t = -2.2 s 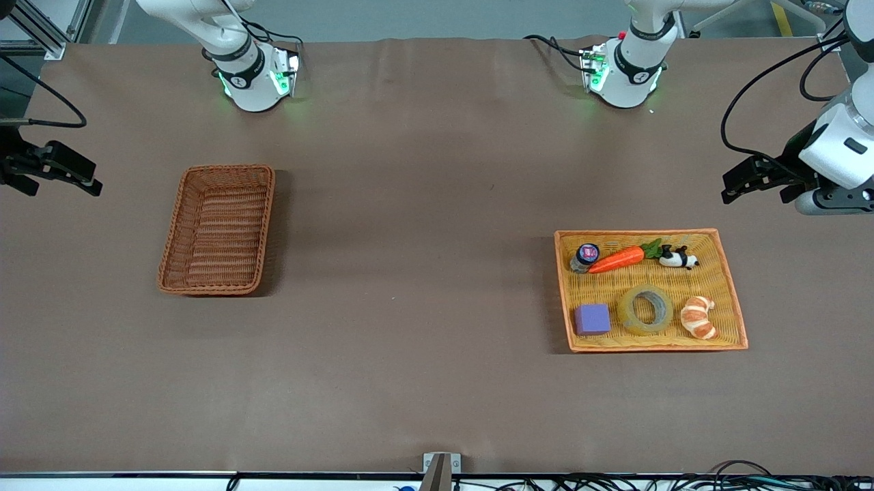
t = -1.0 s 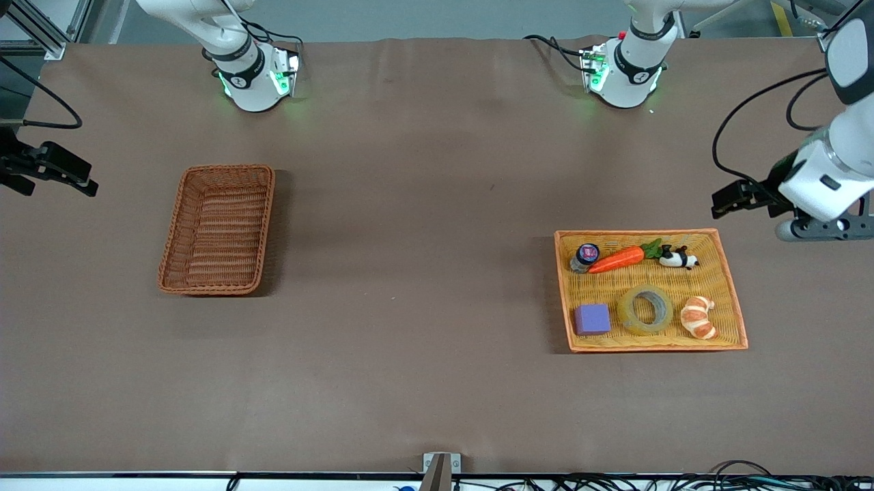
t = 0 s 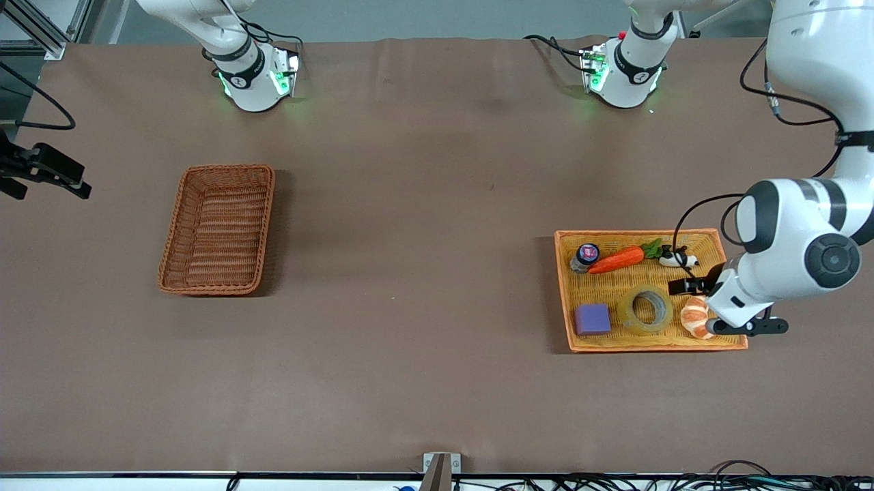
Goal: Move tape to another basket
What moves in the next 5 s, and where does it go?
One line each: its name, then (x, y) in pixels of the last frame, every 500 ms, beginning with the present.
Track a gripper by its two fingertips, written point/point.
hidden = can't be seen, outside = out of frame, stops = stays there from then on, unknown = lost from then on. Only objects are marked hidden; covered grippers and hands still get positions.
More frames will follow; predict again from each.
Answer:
yellowish tape roll: (645, 310) (645, 310) (645, 310) (646, 314) (653, 312) (656, 296) (588, 274) (467, 254) (410, 241) (396, 252) (397, 254)
robot's left gripper: (673, 292)/(714, 290) (651, 299)/(689, 298) (642, 307)/(678, 307) (652, 312)/(662, 311) (673, 320)/(683, 320) (675, 297)/(685, 297) (607, 280)/(617, 281) (482, 260)/(491, 262) (418, 246)/(426, 249) (409, 255)/(417, 257) (407, 252)/(415, 254)
robot's right gripper: (26, 194)/(86, 193) (25, 196)/(84, 195) (25, 196)/(85, 195) (25, 196)/(85, 195) (25, 196)/(85, 195) (27, 197)/(86, 195) (26, 197)/(85, 195) (25, 197)/(84, 196) (18, 203)/(79, 202) outside/(58, 204) (92, 242)/(147, 241)

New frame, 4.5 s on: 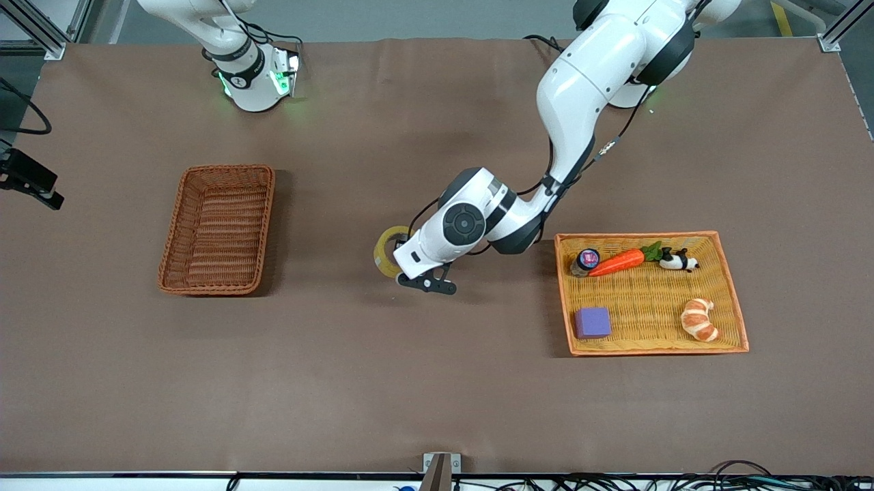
yellowish tape roll: (396, 252) (397, 254) (399, 255) (400, 256) (400, 256) (400, 256) (400, 256) (393, 258) (324, 257) (234, 244) (209, 227)
robot's left gripper: (409, 255)/(417, 257) (407, 252)/(415, 254) (402, 256)/(424, 262) (412, 251)/(452, 258) (531, 265)/(576, 264) (630, 263)/(678, 263) (678, 217)/(727, 218) (703, 206)/(754, 206) (711, 194)/(765, 194) (723, 201)/(776, 199) (722, 209)/(775, 207)
robot's right gripper: outside/(58, 204) (79, 238)/(135, 236) (182, 266)/(229, 262) (243, 266)/(285, 263) (333, 249)/(370, 249) (366, 237)/(400, 239) (373, 247)/(400, 252) (379, 252)/(387, 254) (306, 258)/(316, 259) (195, 249)/(205, 248) (183, 232)/(192, 230)

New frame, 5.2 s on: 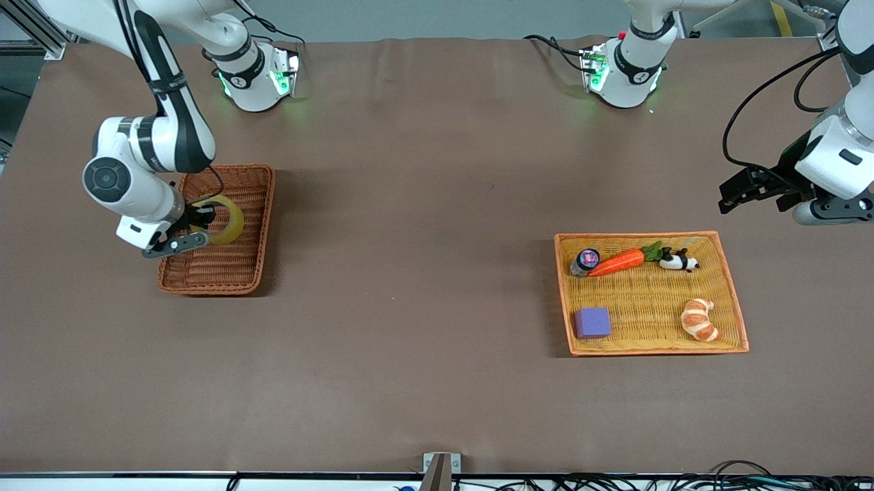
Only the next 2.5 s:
robot's right gripper: (195, 227)/(203, 225) (196, 227)/(206, 224) (182, 252)/(213, 243) (110, 281)/(160, 270) (29, 221)/(88, 219) (4, 187)/(68, 186)

